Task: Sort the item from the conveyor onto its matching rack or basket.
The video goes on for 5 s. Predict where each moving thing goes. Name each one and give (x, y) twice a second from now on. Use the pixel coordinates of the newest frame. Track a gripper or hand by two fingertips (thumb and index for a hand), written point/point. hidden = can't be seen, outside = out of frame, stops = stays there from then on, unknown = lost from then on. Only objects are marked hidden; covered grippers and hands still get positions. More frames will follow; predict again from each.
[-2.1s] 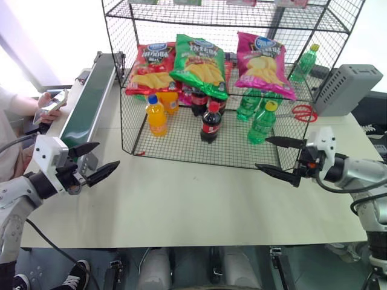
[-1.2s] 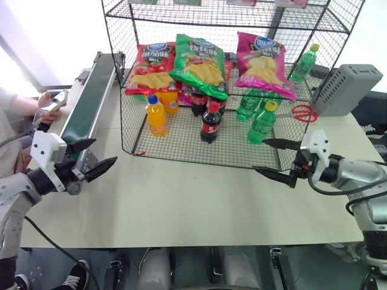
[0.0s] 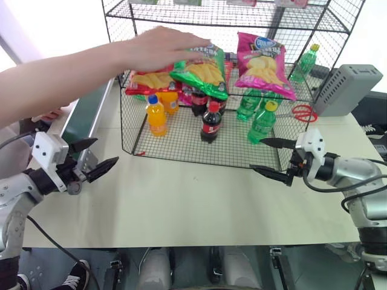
pink chip bag: (263, 66) (265, 66) (198, 70) (119, 67) (111, 67) (105, 68) (94, 87) (84, 105) (74, 126) (60, 154) (50, 171)
left gripper: (98, 138)/(119, 157) (100, 139)/(122, 156) (104, 138)/(125, 156) (104, 142)/(123, 160) (103, 148)/(122, 165) (102, 151)/(120, 169) (75, 161)/(96, 182) (48, 171)/(71, 196) (28, 182)/(52, 209) (32, 175)/(51, 197) (43, 174)/(48, 182)
right gripper: (259, 141)/(249, 166) (256, 138)/(247, 164) (256, 138)/(247, 164) (255, 137)/(245, 163) (252, 137)/(243, 162) (249, 136)/(240, 163) (225, 146)/(219, 174) (200, 156)/(198, 186) (184, 162)/(184, 193) (183, 159)/(182, 190) (188, 156)/(187, 186)
hand on the left: (48, 94)/(64, 106) outside outside outside outside outside outside outside (45, 94)/(61, 104) (42, 96)/(59, 105) (38, 97)/(57, 107)
hand on the right: (204, 55)/(211, 42) (256, 56)/(258, 46) (200, 29)/(207, 36) (111, 30)/(114, 34) (111, 49)/(117, 51) (111, 63)/(120, 65) outside outside outside outside outside

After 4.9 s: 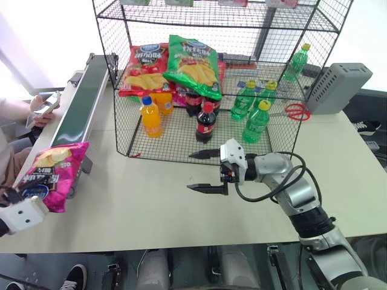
pink chip bag: (51, 176) (45, 151) (97, 172) (164, 166) (171, 157) (169, 155) (204, 133) (289, 66) (281, 65) (279, 56) (271, 64)
left gripper: (46, 176)/(51, 185) (29, 163)/(38, 169) (88, 166)/(91, 163) (144, 157)/(146, 155) (149, 145)/(151, 143) (146, 144)/(149, 142) (141, 141)/(145, 154) (154, 127)/(163, 145) (164, 127)/(174, 146) (168, 131)/(180, 151) (170, 138)/(183, 158)
right gripper: (188, 156)/(186, 186) (189, 155)/(187, 185) (201, 164)/(206, 192) (212, 169)/(226, 192) (213, 171)/(216, 201) (207, 181)/(205, 185) (230, 164)/(228, 167) (293, 106)/(291, 109) (308, 81)/(306, 84) (299, 70)/(297, 73) (306, 61)/(290, 84)
hand on the left: (38, 97)/(57, 107) (40, 96)/(58, 106) (44, 95)/(61, 105) (41, 97)/(59, 107) (41, 97)/(59, 107) (42, 97)/(59, 107) (44, 95)/(62, 105) (47, 94)/(64, 104) (45, 95)/(62, 105) stops

